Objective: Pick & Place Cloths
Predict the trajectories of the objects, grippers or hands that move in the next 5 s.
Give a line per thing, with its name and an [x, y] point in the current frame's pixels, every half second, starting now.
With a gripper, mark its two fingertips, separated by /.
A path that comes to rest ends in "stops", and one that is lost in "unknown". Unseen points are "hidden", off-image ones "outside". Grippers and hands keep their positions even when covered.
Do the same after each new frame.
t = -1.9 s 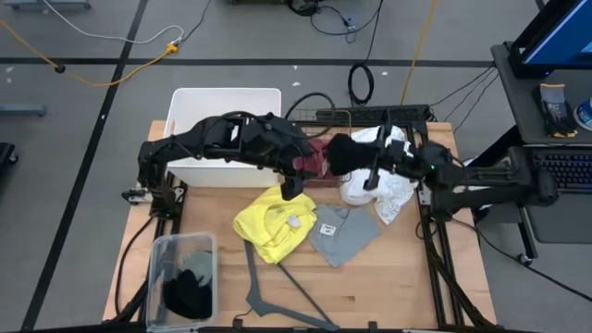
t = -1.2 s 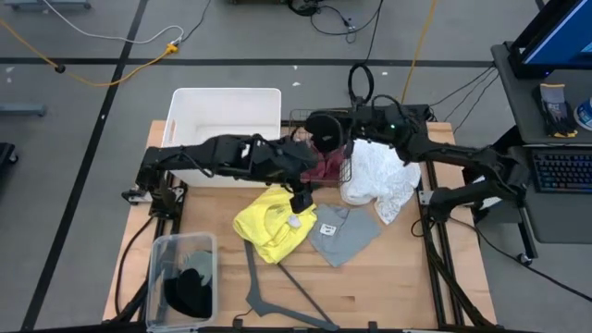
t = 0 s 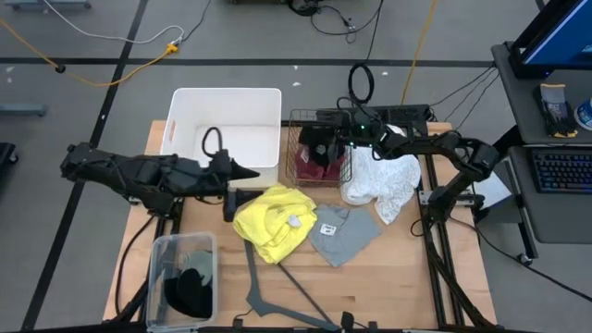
gray cloth: [342, 233] [342, 233] [342, 233] [342, 233] [342, 233] [342, 233] [341, 234] [344, 238] [352, 249] [361, 260] [378, 244]
robot's left gripper: [261, 174]/[265, 191] [258, 177]/[260, 195] [257, 182]/[259, 201] [256, 190]/[256, 209] [256, 194]/[255, 213] [255, 202]/[252, 223] [255, 207]/[252, 227] stops
robot's right gripper: [312, 134]/[313, 133] [313, 139]/[314, 135] [323, 154]/[326, 142] [349, 200]/[344, 183] [361, 230]/[353, 214] [348, 238]/[340, 224] [342, 235]/[334, 222] [346, 235]/[342, 227] [359, 243]/[358, 243] [362, 253]/[362, 253] [395, 234]/[395, 234]

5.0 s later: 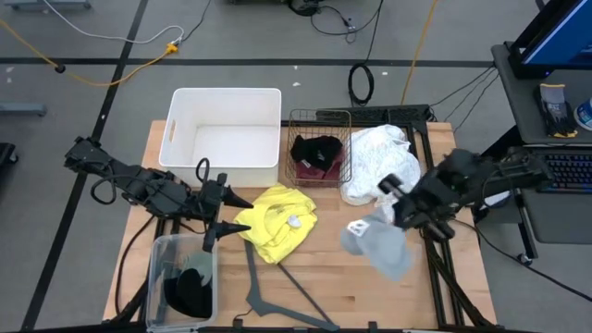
gray cloth: [378, 244] [401, 244] [367, 206] [331, 147] [322, 135] [322, 149] [321, 155] stops
robot's right gripper: [395, 234]/[395, 234] [421, 242]/[421, 242] [372, 195]/[372, 195] [333, 127]/[333, 127] [320, 123]/[320, 123] [317, 144]/[317, 144] [317, 160]/[317, 160] [317, 163]/[317, 157] [323, 150]/[326, 135] [359, 150]/[366, 138] [371, 162]/[382, 149]

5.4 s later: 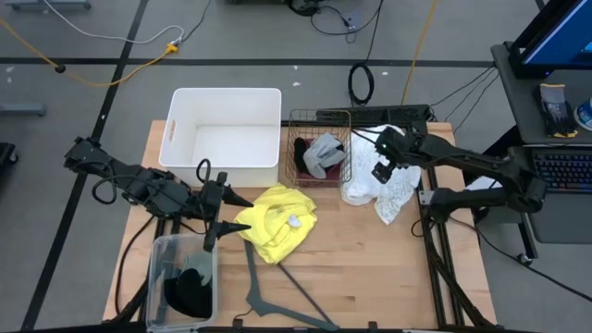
white cloth: [380, 171] [380, 171] [380, 172] [382, 175] [387, 182] [392, 188] [392, 180] [384, 150] [370, 128] [351, 124] [331, 127]
robot's left gripper: [255, 206]/[252, 227] [255, 206]/[252, 227] [255, 206]/[252, 227] [255, 206]/[252, 227] [255, 206]/[252, 227] [255, 206]/[252, 227] [256, 205]/[253, 226] [257, 201]/[253, 224] [258, 195]/[255, 220] [281, 167]/[284, 189] [293, 138]/[301, 163]
robot's right gripper: [379, 165]/[392, 151] [383, 163]/[398, 151] [380, 167]/[395, 157] [381, 180]/[398, 172] [387, 181]/[398, 177] [402, 187]/[404, 187] [407, 184]/[409, 184] [394, 157]/[395, 157] [391, 125]/[391, 124] [377, 124]/[376, 123] [355, 128]/[355, 126]

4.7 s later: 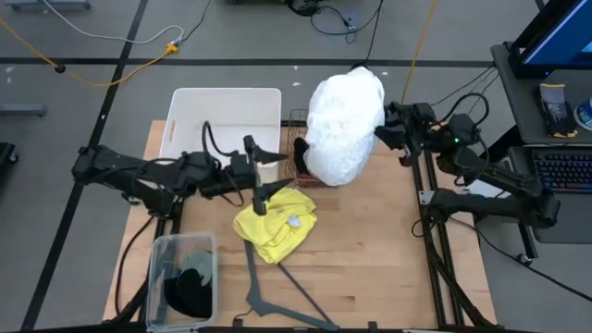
white cloth: [343, 126] [323, 127] [310, 134] [309, 138] [310, 140] [311, 142] [311, 144] [311, 146] [301, 135] [277, 118] [253, 100]
robot's left gripper: [289, 157]/[293, 179] [294, 133]/[301, 159] [303, 130]/[310, 157] [309, 135]/[310, 163] [309, 145]/[307, 163] [310, 146]/[308, 163] [309, 154]/[307, 165] [310, 153]/[306, 170] [310, 146]/[310, 152] [298, 138]/[298, 142] [251, 101]/[254, 104]
robot's right gripper: [370, 124]/[369, 123] [345, 130]/[345, 128] [312, 146]/[311, 144] [304, 159]/[303, 157] [303, 164]/[302, 161] [303, 164]/[302, 162] [304, 165]/[303, 163] [303, 165]/[302, 163] [303, 163]/[302, 160] [327, 161]/[326, 148] [345, 151]/[347, 136]

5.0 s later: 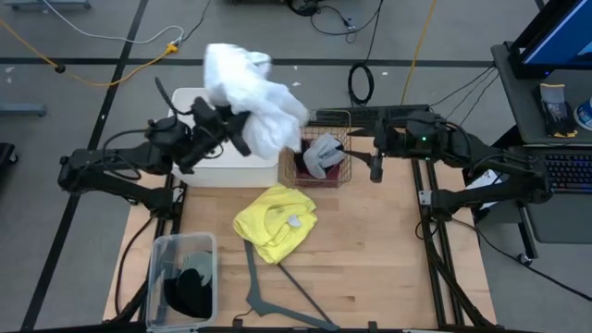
white cloth: [253, 100] [232, 106] [217, 114] [230, 128] [237, 137] [240, 140] stops
robot's left gripper: [251, 101]/[254, 104] [218, 97]/[222, 98] [221, 112]/[224, 112] [230, 120]/[233, 119] [236, 129]/[238, 128] [240, 139]/[245, 137] [240, 143]/[252, 139] [242, 116]/[253, 112] [263, 132]/[266, 148] [266, 161]/[267, 182] [264, 181]/[262, 204]
robot's right gripper: [345, 151]/[347, 136] [345, 148]/[348, 133] [342, 149]/[345, 134] [342, 149]/[345, 135] [342, 149]/[346, 135] [342, 149]/[346, 135] [342, 149]/[346, 135] [343, 153]/[345, 139] [335, 187]/[331, 172] [321, 218]/[316, 203] [306, 235]/[300, 223]

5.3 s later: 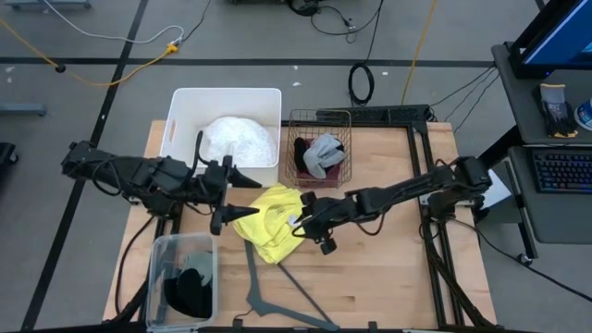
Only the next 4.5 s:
yellow cloth: [276, 222] [274, 222] [273, 222] [273, 222] [283, 224] [292, 227] [296, 226] [298, 224] [299, 221] [304, 214]
robot's left gripper: [263, 185]/[260, 209] [262, 187]/[259, 210] [262, 187]/[260, 211] [263, 187]/[260, 210] [263, 188]/[260, 210] [283, 208]/[283, 228] [288, 214]/[290, 233] [291, 203]/[294, 222] [291, 203]/[295, 219] [292, 191]/[296, 212]
robot's right gripper: [299, 236]/[295, 224] [300, 229]/[295, 214] [303, 233]/[299, 218] [312, 223]/[311, 221] [315, 225]/[315, 225] [317, 226]/[317, 226] [316, 221]/[316, 221] [315, 210]/[315, 210] [313, 209]/[313, 209] [310, 196]/[310, 196]

